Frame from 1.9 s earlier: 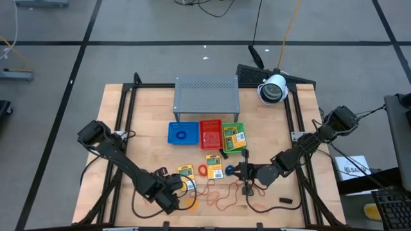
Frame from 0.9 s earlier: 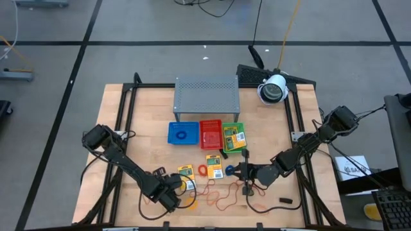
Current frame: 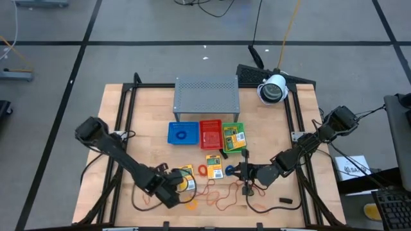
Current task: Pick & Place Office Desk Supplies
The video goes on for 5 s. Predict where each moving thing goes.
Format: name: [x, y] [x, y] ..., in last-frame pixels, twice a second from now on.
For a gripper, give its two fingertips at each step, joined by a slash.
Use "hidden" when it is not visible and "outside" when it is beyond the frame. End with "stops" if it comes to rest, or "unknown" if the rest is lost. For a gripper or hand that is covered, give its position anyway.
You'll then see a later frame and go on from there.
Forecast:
robot's left gripper: [176, 184]/[176, 185] [183, 158]/[183, 158] [194, 129]/[194, 129] [205, 124]/[205, 124] [210, 119]/[210, 121] [209, 118]/[211, 127] [206, 134]/[207, 144] [201, 180]/[199, 189] [204, 175]/[204, 184] [203, 171]/[203, 179] [203, 172]/[203, 173]
robot's right gripper: [226, 172]/[226, 172] [226, 166]/[226, 166] [230, 141]/[230, 141] [231, 125]/[231, 125] [232, 121]/[232, 121] [229, 124]/[229, 124] [226, 132]/[226, 132] [223, 148]/[223, 148] stops

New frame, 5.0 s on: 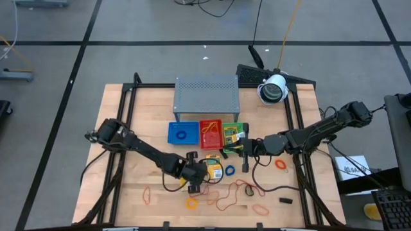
red coiled wire: hidden [195, 158] hidden hidden hidden [192, 136] stops
robot's left gripper: [203, 172]/[203, 173] [198, 157]/[198, 158] [185, 138]/[185, 138] [184, 128]/[185, 129] [182, 127]/[182, 129] [180, 124]/[182, 128] [181, 123]/[184, 129] [183, 152]/[184, 158] [181, 166]/[182, 172] [178, 170]/[179, 175] [178, 169]/[180, 174]

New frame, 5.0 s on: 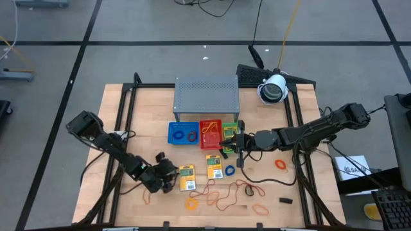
yellow stationery pack: [187, 178] [188, 179] [189, 179] [189, 179] [189, 178] [189, 178] [189, 180] [191, 183] [197, 181] [205, 163] [208, 160]
robot's left gripper: [178, 169]/[180, 174] [183, 172]/[184, 176] [185, 169]/[188, 172] [186, 169]/[188, 172] [188, 168]/[190, 172] [185, 163]/[187, 167] [185, 169]/[187, 172] [186, 171]/[186, 171] [197, 171]/[197, 171] [203, 162]/[203, 162] [204, 156]/[204, 156]

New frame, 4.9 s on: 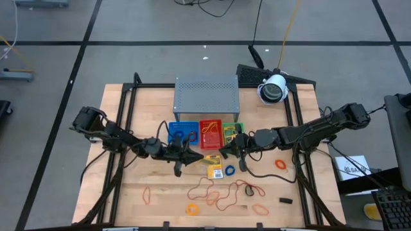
robot's left gripper: [203, 157]/[203, 157] [204, 155]/[204, 155] [203, 161]/[202, 163] [208, 172]/[206, 182] [206, 189]/[202, 202] stops
robot's right gripper: [219, 150]/[219, 150] [220, 153]/[220, 149] [220, 153]/[219, 148] [221, 157]/[220, 152] [229, 180]/[229, 175] [216, 176]/[217, 172] [220, 167]/[221, 163] [221, 163]/[222, 159] [217, 163]/[217, 159] [215, 162]/[216, 158] [215, 157]/[215, 157]

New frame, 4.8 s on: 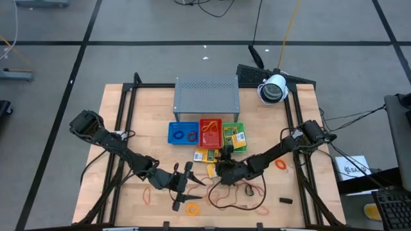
yellow stationery pack: [206, 155] [213, 151] [220, 147] [228, 143] [237, 137] [236, 139] [236, 140] [235, 141] stops
robot's left gripper: [206, 186]/[202, 199] [206, 186]/[202, 199] [207, 185]/[204, 197] [209, 179]/[206, 191] [209, 179]/[206, 191] [209, 179]/[206, 191] [208, 179]/[206, 191] [208, 179]/[206, 191] [210, 167]/[210, 179] [203, 167]/[207, 174] [201, 163]/[207, 167]
robot's right gripper: [215, 161]/[215, 157] [214, 157]/[214, 157] [223, 151]/[223, 151] [247, 132]/[247, 132] [255, 136]/[255, 136] [249, 141]/[249, 141] [242, 143]/[243, 143] [232, 143]/[235, 139] [224, 155]/[224, 149] [227, 144]/[227, 138] [233, 139]/[234, 132]

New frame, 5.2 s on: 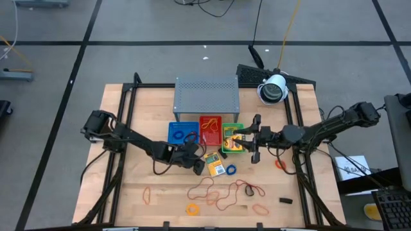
yellow stationery pack: [215, 164] [215, 164] [215, 164] [215, 164] [216, 164] [216, 166] [218, 169] [222, 171] [226, 167] [224, 158] [222, 156]
blue coiled wire: [231, 169] [231, 169] [231, 169] [231, 169] [231, 169] [231, 169] [232, 170] [235, 170] [237, 167] [238, 164] [238, 164]
robot's left gripper: [199, 157]/[205, 163] [198, 156]/[203, 163] [199, 157]/[205, 162] [205, 157]/[210, 161] [206, 153]/[212, 157] [206, 157]/[212, 161] [208, 159]/[213, 162] [210, 164]/[210, 164] [220, 166]/[220, 166] [216, 162]/[216, 162] [213, 158]/[213, 158]
robot's right gripper: [233, 140]/[233, 132] [233, 140]/[233, 133] [233, 140]/[233, 133] [233, 140]/[233, 133] [233, 140]/[233, 133] [233, 140]/[233, 133] [233, 140]/[233, 133] [233, 140]/[233, 133] [233, 140]/[233, 133] [233, 147]/[233, 140] [233, 151]/[232, 144]

